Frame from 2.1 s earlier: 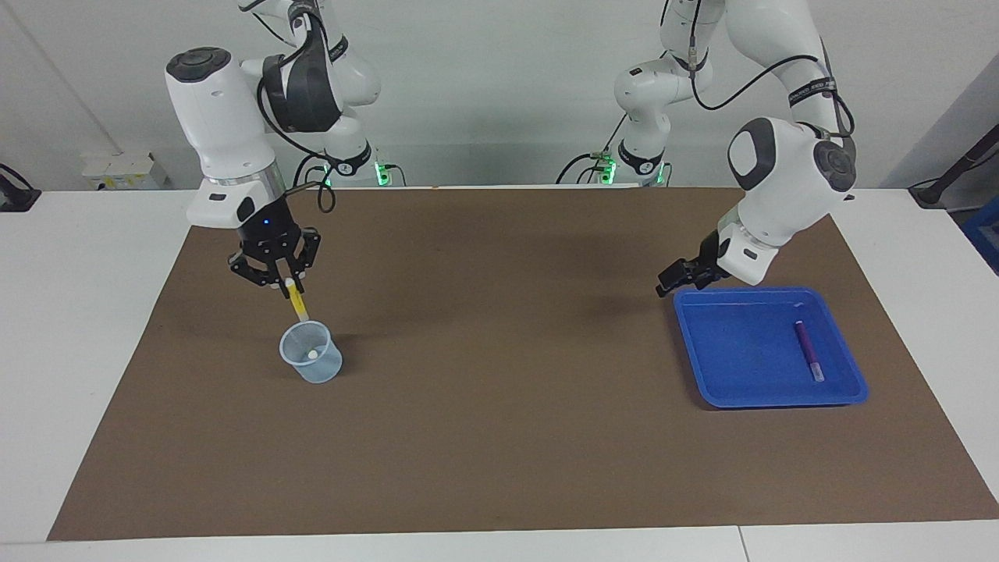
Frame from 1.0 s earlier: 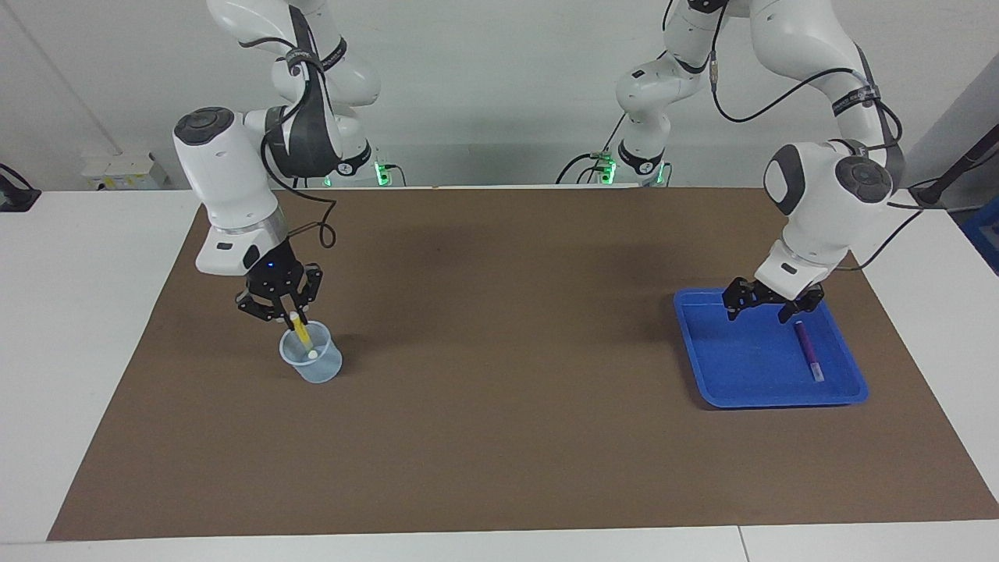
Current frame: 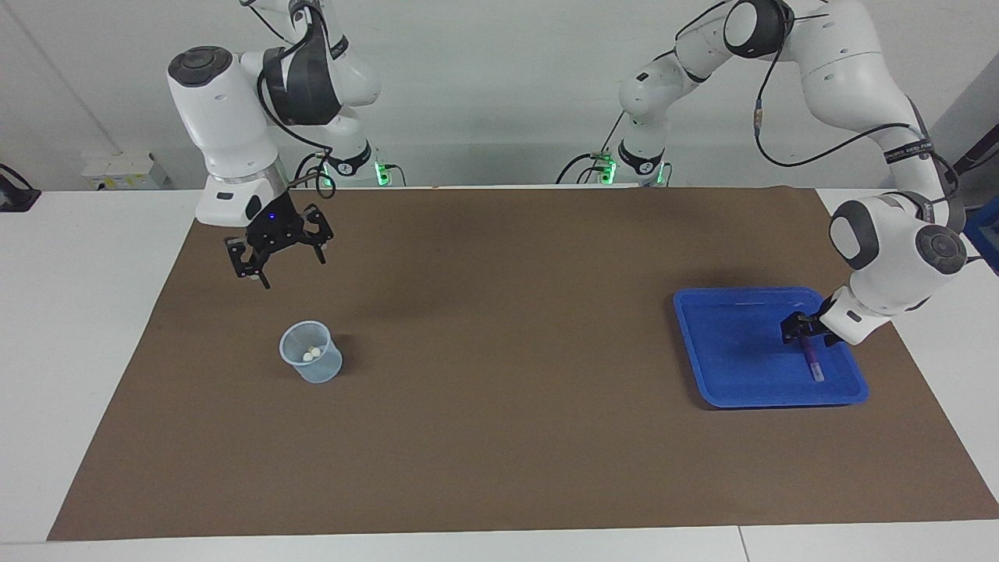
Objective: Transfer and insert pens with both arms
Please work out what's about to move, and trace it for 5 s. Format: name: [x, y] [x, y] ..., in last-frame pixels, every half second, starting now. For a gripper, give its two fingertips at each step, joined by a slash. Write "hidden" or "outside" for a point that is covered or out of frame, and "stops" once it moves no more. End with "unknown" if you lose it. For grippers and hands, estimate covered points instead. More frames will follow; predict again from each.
purple pen: [809, 351] [809, 351] [809, 351] [809, 351] [809, 351] [809, 351] [809, 345] [810, 339] [809, 334] [789, 330] [725, 311]
robot's left gripper: [787, 340]/[827, 342] [785, 353]/[823, 355] [785, 353]/[823, 356] [790, 359]/[830, 363] [789, 361]/[828, 365] [789, 358]/[824, 362] [795, 359]/[814, 361] [804, 353]/[811, 354] [807, 344]/[814, 345] [774, 333]/[781, 333] [724, 323]/[729, 322]
robot's right gripper: [269, 287]/[320, 265] [279, 243]/[328, 220] [284, 219]/[333, 198] [284, 212]/[335, 193] [310, 208]/[360, 194] [331, 215]/[381, 203] [331, 232]/[381, 219] [330, 236]/[381, 223] [346, 235]/[394, 223] [377, 239]/[421, 229] [406, 256]/[446, 249]

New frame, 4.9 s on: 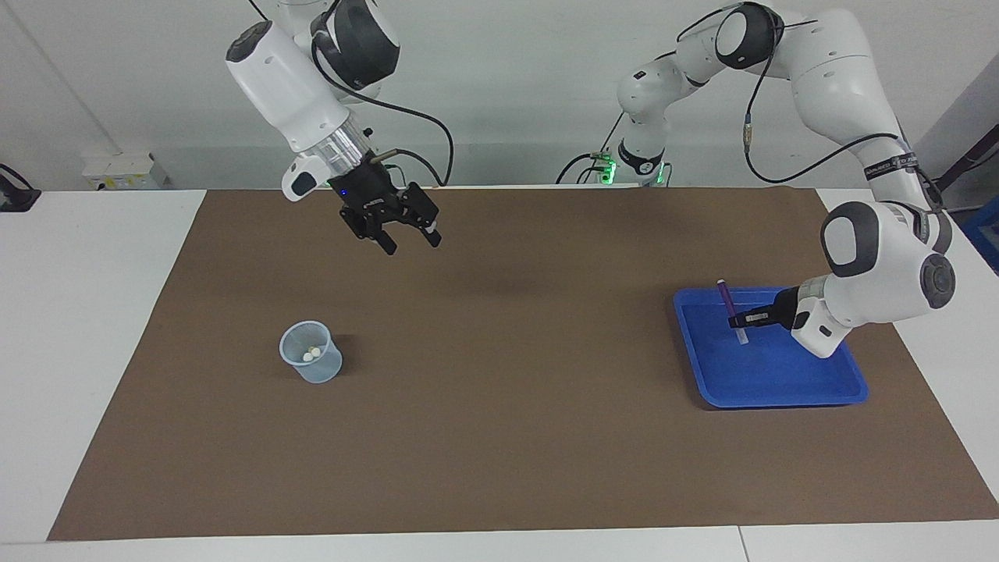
purple pen: [732, 312] [700, 305] [618, 279] [568, 283] [536, 285] stops
robot's left gripper: [734, 324]/[740, 323] [683, 314]/[687, 310] [626, 296]/[630, 290] [579, 299]/[582, 293] [543, 301]/[545, 294] [545, 301]/[547, 294] stops
robot's right gripper: [395, 251]/[436, 243] [432, 269]/[469, 266] [487, 270]/[525, 267] [508, 265]/[547, 259] [508, 269]/[547, 261] [500, 278]/[534, 271] [500, 283]/[524, 278] [503, 280]/[528, 274] [506, 278]/[530, 273] stops

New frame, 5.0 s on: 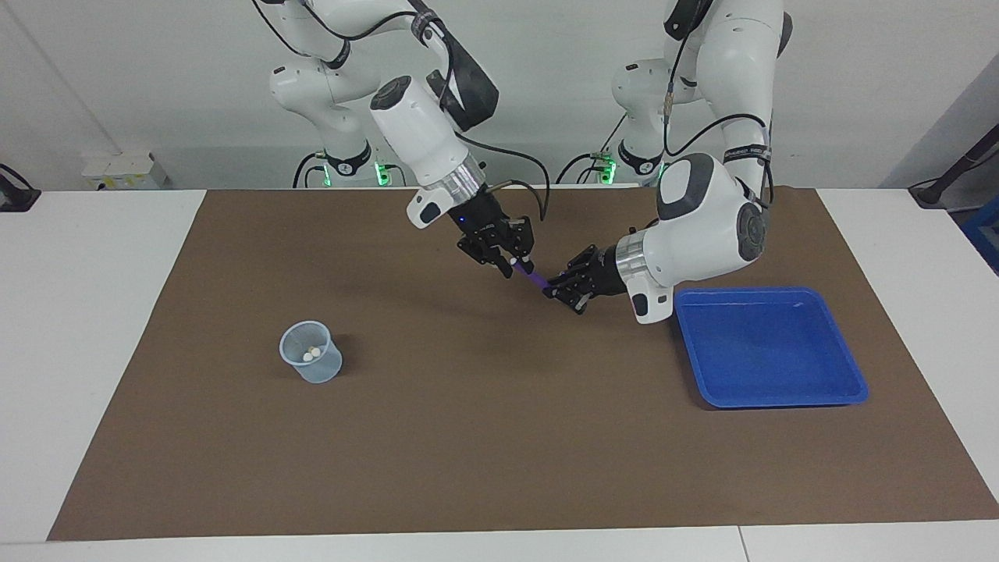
purple pen: [535, 279] [536, 280] [537, 281] [523, 286] [484, 292] [413, 292] [305, 295] [268, 294] [280, 297] [280, 307] [284, 319]
robot's left gripper: [548, 295]/[551, 288] [549, 295]/[551, 288] [549, 294]/[552, 287] [556, 305]/[568, 269] [575, 310]/[591, 274] [604, 308]/[626, 276] [636, 309]/[663, 281] [682, 310]/[716, 289] [715, 305]/[760, 297] [724, 295]/[775, 296] [760, 229]/[818, 229]
robot's right gripper: [512, 274]/[530, 270] [518, 272]/[529, 269] [520, 270]/[530, 268] [519, 272]/[527, 270] [470, 283]/[478, 281] [400, 281]/[409, 278] [276, 285]/[286, 279] [260, 283]/[268, 276] [275, 284]/[282, 277] [271, 291]/[278, 284] [271, 307]/[278, 300]

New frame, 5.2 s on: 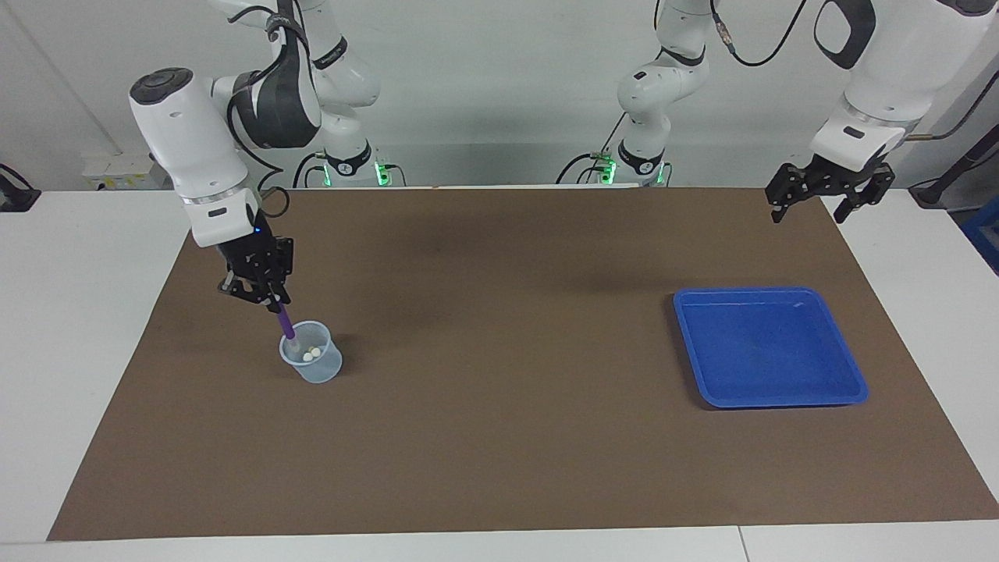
purple pen: [286, 323] [302, 325] [317, 341] [323, 359] stops
robot's left gripper: [780, 216]/[837, 215] [772, 199]/[830, 198] [772, 199]/[830, 198] [772, 199]/[830, 198] [771, 199]/[829, 198] [778, 197]/[835, 196] stops
robot's right gripper: [279, 311]/[286, 304] [293, 311]/[299, 304] [283, 319]/[306, 293] [274, 321]/[306, 285] [259, 299]/[300, 265] [240, 257]/[295, 232] [242, 214]/[298, 203] [253, 178]/[309, 175] [218, 188]/[276, 187] [230, 209]/[287, 207] [229, 213]/[287, 208]

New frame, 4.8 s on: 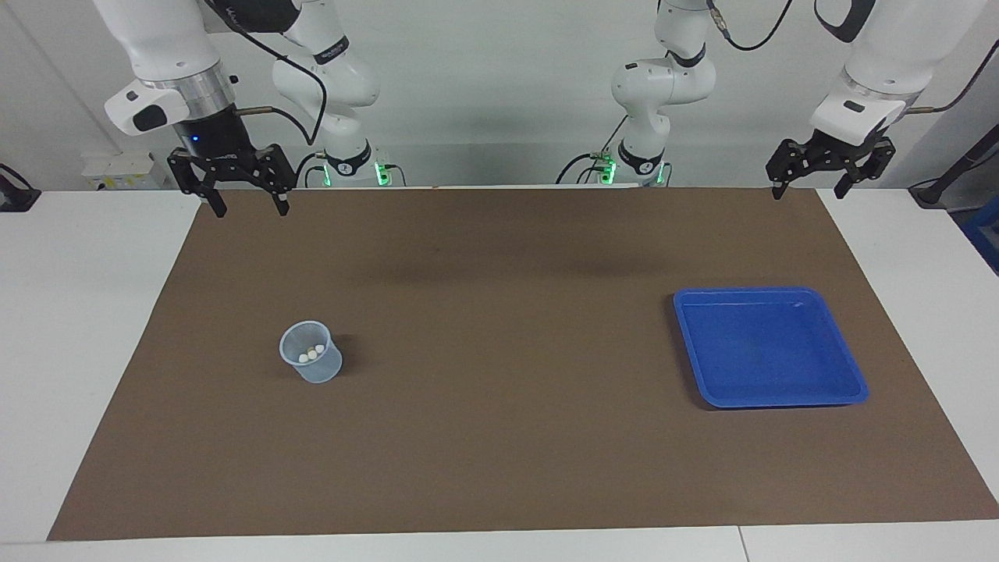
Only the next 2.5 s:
robot's right gripper: [223, 216]/[281, 215] [233, 202]/[290, 195] stops

